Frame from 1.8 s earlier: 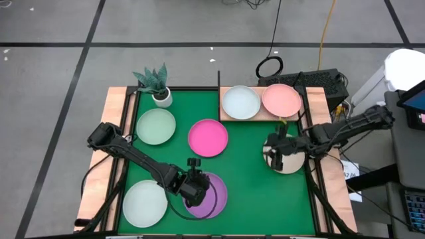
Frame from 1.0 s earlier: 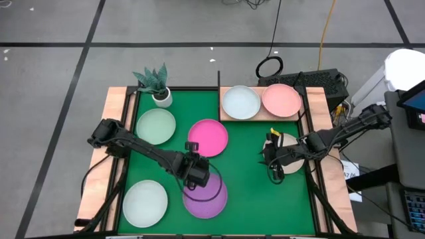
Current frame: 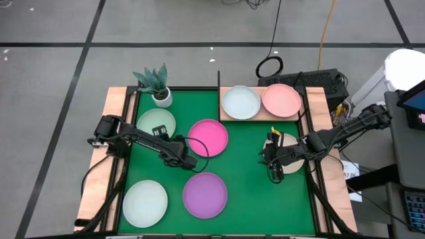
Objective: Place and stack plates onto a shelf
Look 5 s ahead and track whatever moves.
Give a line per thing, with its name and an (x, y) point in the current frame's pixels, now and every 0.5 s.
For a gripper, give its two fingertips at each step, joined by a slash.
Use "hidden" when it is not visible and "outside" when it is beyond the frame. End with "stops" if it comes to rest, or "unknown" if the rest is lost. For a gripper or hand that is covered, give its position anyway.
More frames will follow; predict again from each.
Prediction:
hot pink plate: (208, 138) (208, 138) (208, 138) (208, 138) (208, 138) (208, 138) (212, 137) (220, 136) (227, 135) (243, 108) (254, 96)
robot's left gripper: (160, 137)/(161, 141) (166, 138)/(168, 143) (166, 126)/(168, 131) (195, 150)/(194, 155) (197, 151)/(196, 156) (198, 149)/(196, 156) (199, 151)/(198, 156) (202, 156)/(202, 157) (220, 154)/(220, 154) (237, 129)/(237, 129) (250, 116)/(250, 117)

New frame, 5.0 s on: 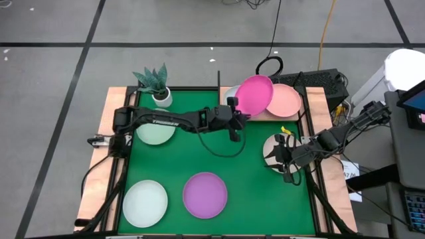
hot pink plate: (254, 96) (251, 89) (249, 82) (247, 92) (242, 97) (242, 100) stops
robot's left gripper: (250, 116)/(250, 117) (246, 111)/(246, 112) (249, 101)/(249, 102) (246, 109)/(246, 109) (241, 114)/(241, 114) (239, 116)/(239, 117) (238, 114)/(237, 116) (237, 114)/(237, 115) (237, 113)/(237, 117) (239, 114)/(238, 119) (239, 119)/(239, 123)

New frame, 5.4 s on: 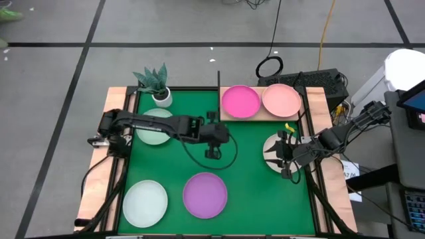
purple plate: (205, 195) (205, 195) (205, 195) (205, 195) (205, 195) (204, 195) (204, 193) (206, 187) (213, 174) (225, 153) (239, 129)
robot's left gripper: (224, 131)/(223, 136) (207, 153)/(206, 158) (200, 174)/(199, 179) (192, 175)/(192, 180) (187, 169)/(187, 174) stops
robot's right gripper: (264, 160)/(264, 153) (264, 159)/(263, 152) (257, 167)/(256, 160) (239, 187)/(236, 180) (225, 206)/(220, 200) (225, 213)/(220, 208) (222, 204)/(219, 201) (221, 202)/(220, 201) (226, 194)/(226, 194) (234, 173)/(234, 173) (244, 150)/(244, 150)

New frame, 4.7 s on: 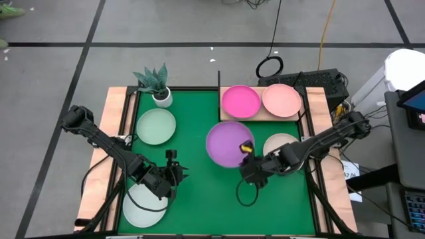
purple plate: (230, 144) (245, 119) (258, 105) (270, 94) (277, 93) (281, 94) (283, 96) (282, 98) stops
robot's left gripper: (188, 170)/(188, 175) (188, 170)/(188, 175) (188, 169)/(188, 175) (188, 169)/(189, 175) (188, 169)/(189, 175) (188, 169)/(188, 175) (188, 169)/(188, 175) (188, 169)/(189, 175) (188, 169)/(189, 175) (187, 173)/(188, 179) (177, 191)/(177, 197)
robot's right gripper: (238, 165)/(238, 165) (248, 140)/(248, 140) (258, 119)/(258, 119) (263, 110)/(263, 110) (269, 109)/(269, 109) (271, 108)/(272, 108) (273, 110)/(273, 110) (273, 111)/(274, 109) (273, 112)/(274, 108) (267, 119)/(270, 113) (255, 142)/(255, 136)

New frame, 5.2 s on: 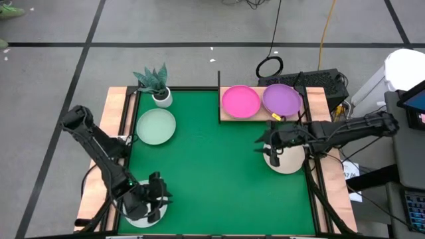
white plate: (145, 203) (145, 203) (146, 203) (146, 202) (145, 197) (146, 186) (145, 185) (145, 185) (145, 186) (145, 185) (145, 181)
robot's left gripper: (173, 197)/(173, 203) (168, 210)/(169, 215) (161, 216)/(162, 221) (159, 216)/(160, 220) (159, 209)/(160, 213) (150, 206)/(150, 209) (147, 203)/(147, 207) (143, 210)/(144, 213) (142, 202)/(144, 212) (144, 205)/(144, 208) (145, 202)/(145, 203)

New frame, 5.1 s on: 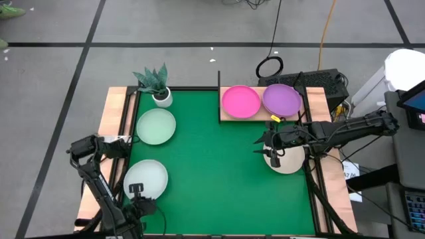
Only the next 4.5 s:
white plate: (145, 181) (174, 164) (209, 141) (235, 119) (244, 107) (246, 101) (247, 98) (246, 101) (241, 100) (241, 100)
robot's left gripper: (146, 201)/(146, 201) (168, 185)/(167, 185) (199, 162)/(199, 162) (225, 137)/(225, 138) (239, 120)/(239, 120) (243, 112)/(243, 113) (241, 113)/(241, 115) (238, 111)/(238, 115) (238, 111)/(238, 118) (239, 117)/(239, 124)
robot's right gripper: (253, 151)/(252, 144) (253, 149)/(253, 143) (259, 151)/(258, 144) (263, 147)/(263, 140) stops

